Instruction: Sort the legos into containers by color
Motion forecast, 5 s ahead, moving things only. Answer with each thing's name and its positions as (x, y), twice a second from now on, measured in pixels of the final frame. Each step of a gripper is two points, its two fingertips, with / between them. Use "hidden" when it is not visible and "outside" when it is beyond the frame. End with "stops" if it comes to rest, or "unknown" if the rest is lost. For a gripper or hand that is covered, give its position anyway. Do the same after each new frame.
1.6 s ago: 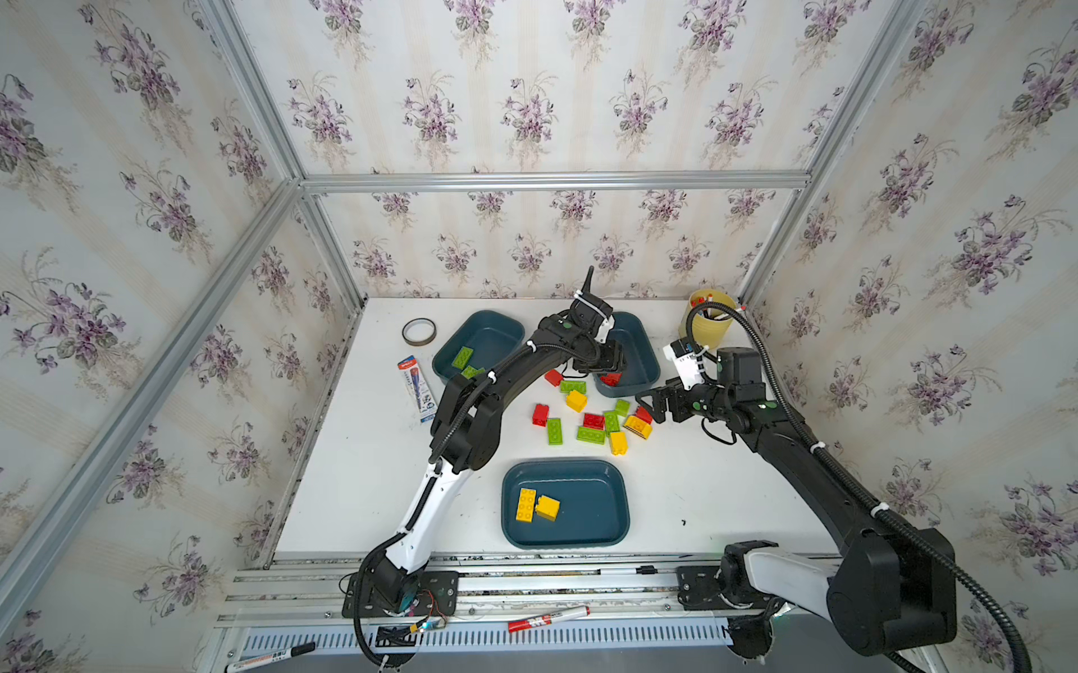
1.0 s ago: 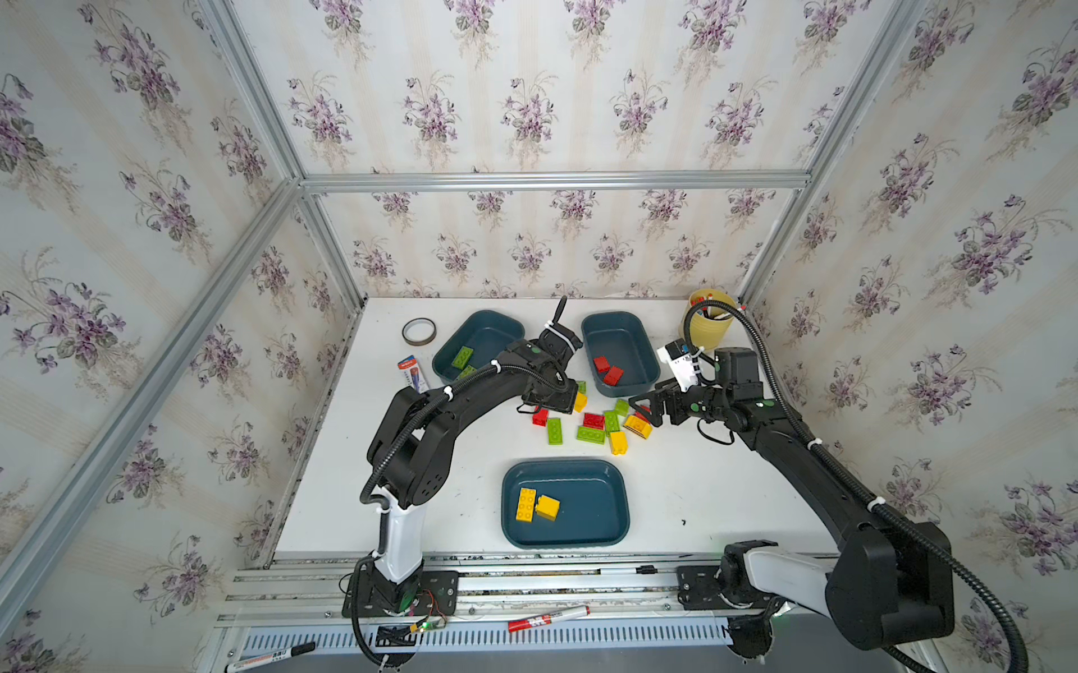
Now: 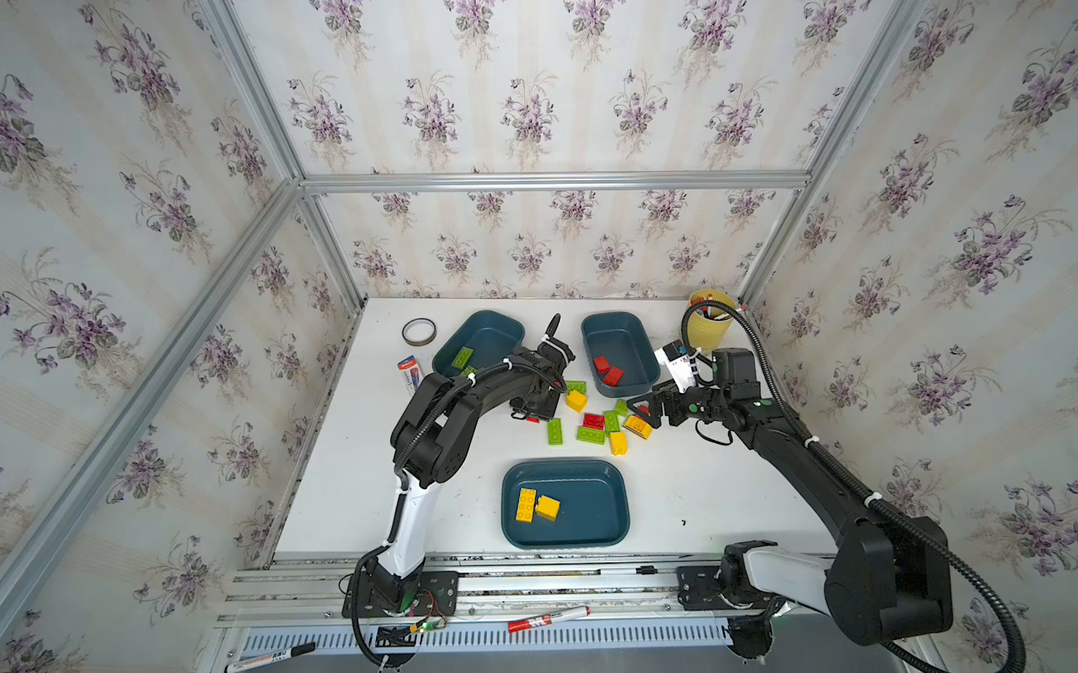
red lego brick: (536, 414) hidden hidden (633, 368) stops
robot's left gripper: (527, 410)/(542, 414) (532, 400)/(545, 403) (591, 358)/(604, 358) (628, 358)/(640, 357) (618, 359)/(641, 358) (554, 365)/(583, 365) (547, 372)/(574, 365) (545, 376)/(567, 369) (542, 379)/(562, 372) (540, 383)/(553, 379) (536, 372)/(547, 368)

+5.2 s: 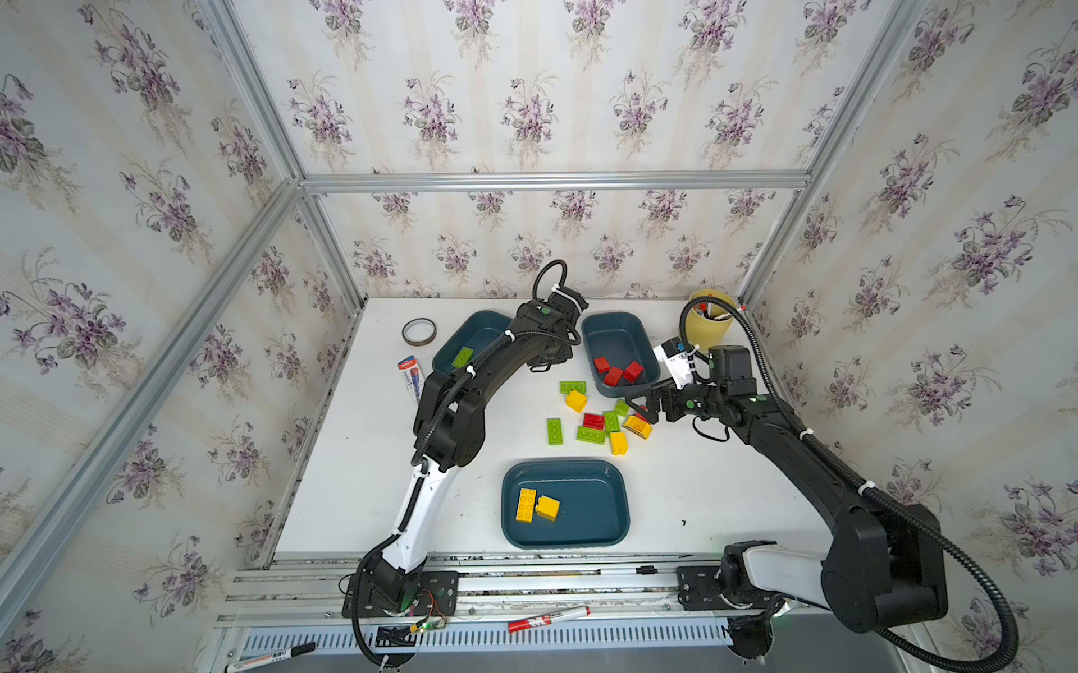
green lego brick: (554, 431) (554, 431) (554, 431) (554, 431) (554, 431) (554, 431) (552, 427) (537, 402) hidden (478, 358) (478, 358)
robot's left gripper: (541, 359)/(553, 356) (599, 351)/(612, 352) (622, 349)/(643, 350) (591, 354)/(624, 357) (551, 418)/(584, 419) (539, 434)/(566, 436) (545, 432)/(558, 433) (525, 390)/(539, 391) (480, 345)/(493, 347) (465, 346)/(490, 351) (471, 355)/(510, 359)
robot's right gripper: (626, 400)/(651, 388) (628, 399)/(654, 387) (630, 398)/(657, 386) (629, 398)/(656, 385) (628, 399)/(654, 387) (627, 401)/(652, 388) (623, 405)/(648, 392) (619, 406)/(641, 393) (611, 407)/(632, 394) (608, 407)/(629, 394) (596, 403)/(616, 385)

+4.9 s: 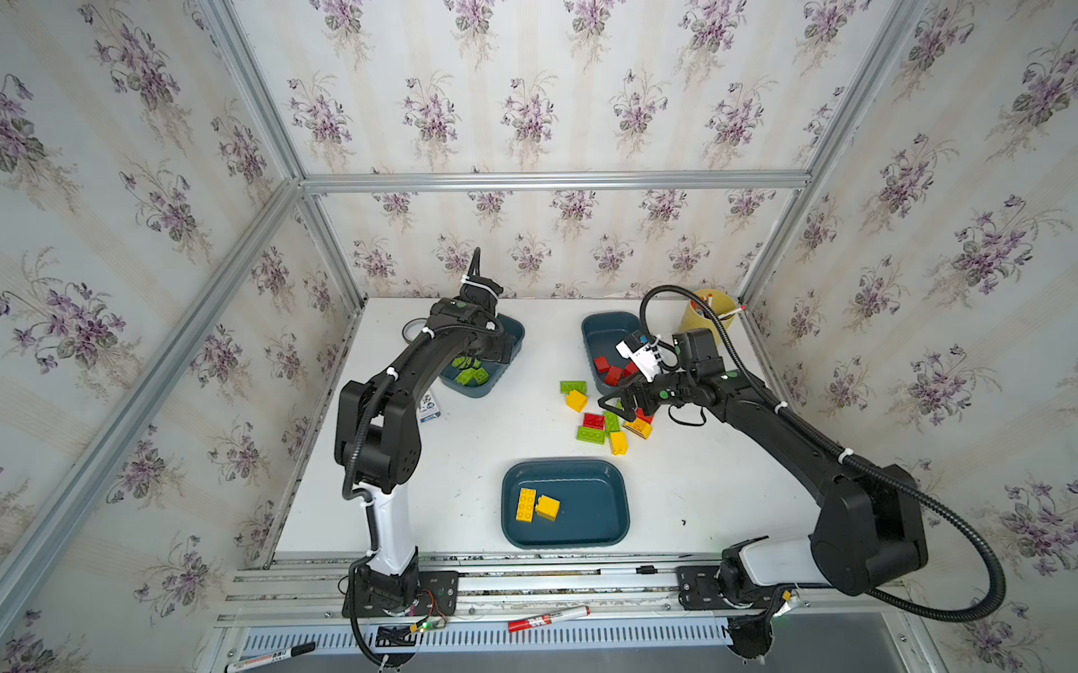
yellow lego brick: (576, 400) (576, 400) (576, 400) (571, 403) hidden hidden (566, 448) (560, 476) (549, 486) stops
robot's left gripper: (469, 352)/(506, 357) (479, 379)/(515, 380) (469, 396)/(501, 392) (468, 396)/(499, 390) (470, 397)/(500, 391) (471, 397)/(501, 392) stops
robot's right gripper: (599, 403)/(619, 386) (576, 406)/(592, 381) (567, 405)/(585, 384) (568, 408)/(584, 393) (562, 412)/(575, 400) (562, 408)/(570, 400) (565, 429)/(570, 417) (563, 495)/(563, 479) (557, 449)/(561, 421) (564, 401)/(569, 377) (567, 403)/(571, 381)

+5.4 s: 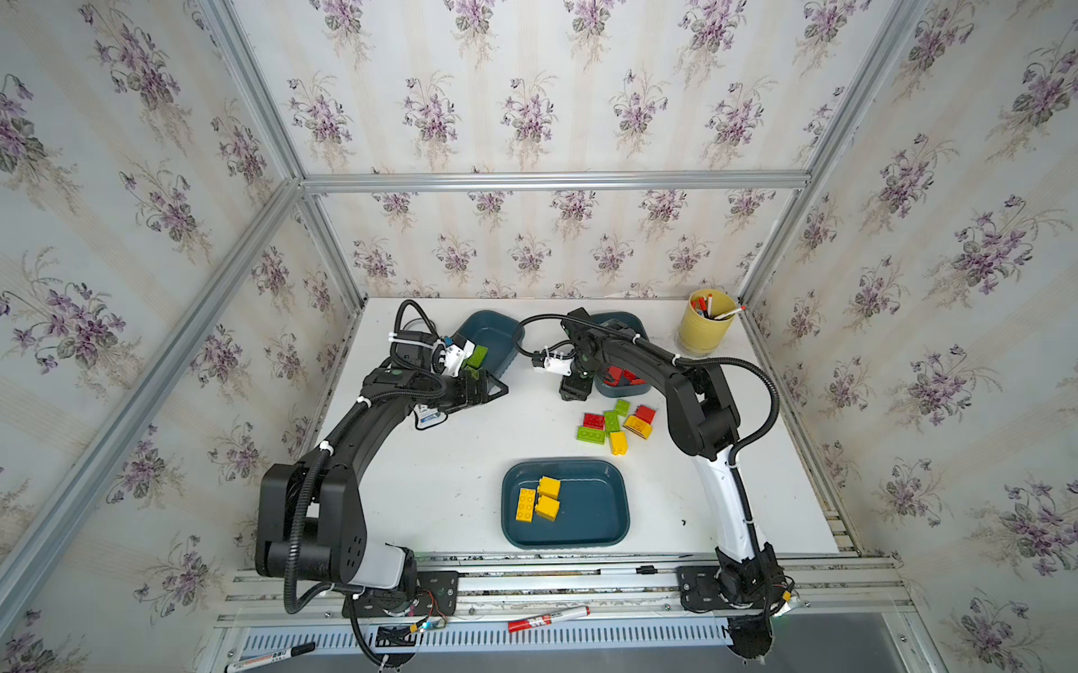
green lego brick: hidden hidden (574, 395) (537, 375) (492, 344) (483, 354) stops
robot's left gripper: (479, 399)/(507, 390) (480, 400)/(507, 391) (481, 399)/(507, 389) (468, 398)/(496, 388) (445, 404)/(477, 393) stops
robot's right gripper: (565, 399)/(570, 377) (564, 400)/(569, 381) (568, 402)/(571, 392) (529, 381)/(532, 370) (480, 349)/(486, 340) (474, 350)/(487, 332) (532, 385)/(539, 362) (596, 425)/(599, 404) stops

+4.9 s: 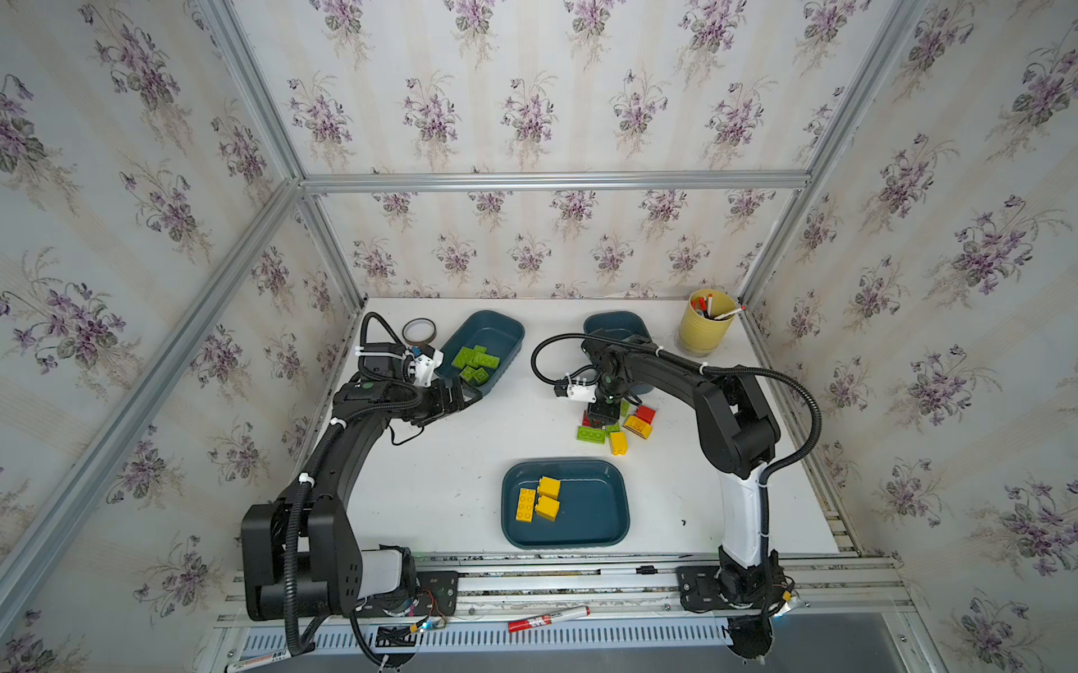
red lego brick: (593, 419) (592, 416) (590, 400) (608, 378) (618, 372) hidden hidden hidden hidden (618, 372) hidden
green lego brick: (590, 434) (590, 434) (590, 434) (590, 434) (590, 434) (590, 434) (590, 434) (590, 434) (583, 423) (546, 377) (497, 342)
robot's left gripper: (452, 408)/(481, 396) (452, 408)/(481, 396) (454, 405)/(482, 393) (468, 398)/(494, 386) (477, 391)/(502, 378) (478, 390)/(502, 377) (477, 390)/(501, 377) (476, 390)/(501, 377) (476, 392)/(500, 379) (462, 390)/(488, 376) (447, 388)/(475, 373)
robot's right gripper: (594, 427)/(596, 411) (591, 423)/(593, 409) (586, 412)/(588, 401) (615, 366)/(621, 356) (620, 360)/(630, 343) (601, 397)/(611, 373) (590, 444)/(594, 417) (588, 448)/(590, 425) (587, 440)/(588, 428) (539, 379)/(544, 368) (488, 346)/(496, 337)

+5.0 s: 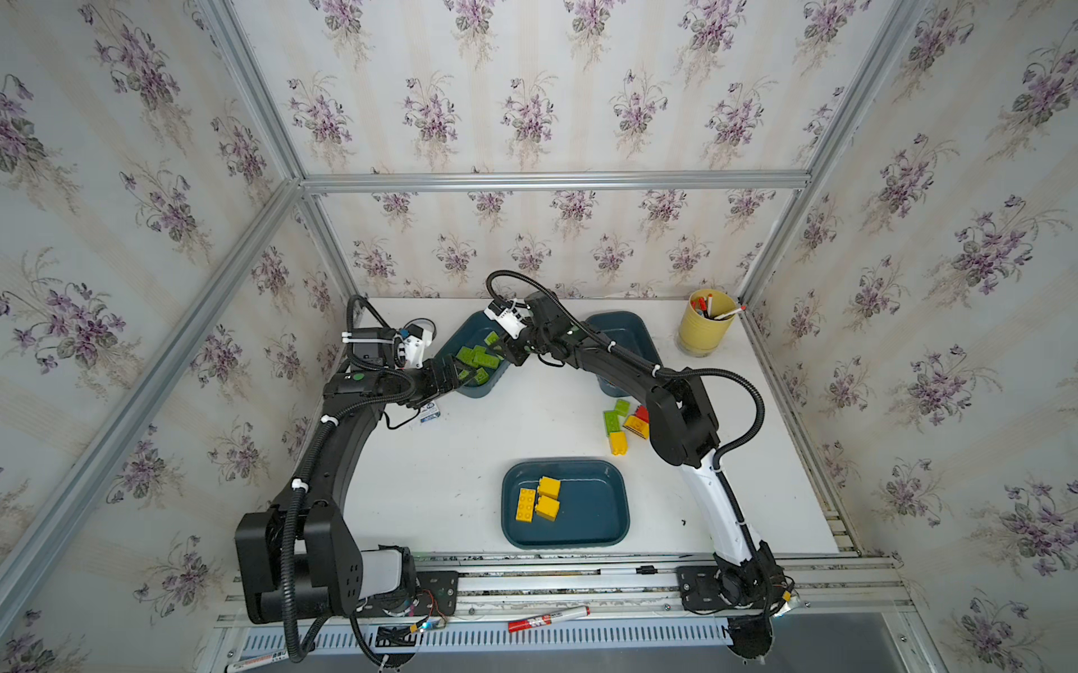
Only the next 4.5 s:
green lego brick: (611, 421) (611, 421) (611, 421) (611, 421) (611, 421) (611, 421) (611, 421) hidden hidden (519, 359)
robot's left gripper: (447, 387)/(475, 372) (447, 390)/(475, 375) (447, 393)/(475, 378) (453, 393)/(480, 378) (463, 392)/(489, 377) (468, 392)/(493, 377) (468, 392)/(493, 378) (468, 393)/(494, 378) (468, 393)/(493, 378) (453, 391)/(481, 377)
robot's right gripper: (490, 347)/(498, 338) (485, 339)/(495, 331) (492, 348)/(509, 332) (538, 362)/(556, 345) (582, 404)/(609, 396) (607, 418)/(632, 416) (604, 423)/(623, 422) (606, 425)/(618, 424) (575, 410)/(587, 406) (512, 362)/(522, 356)

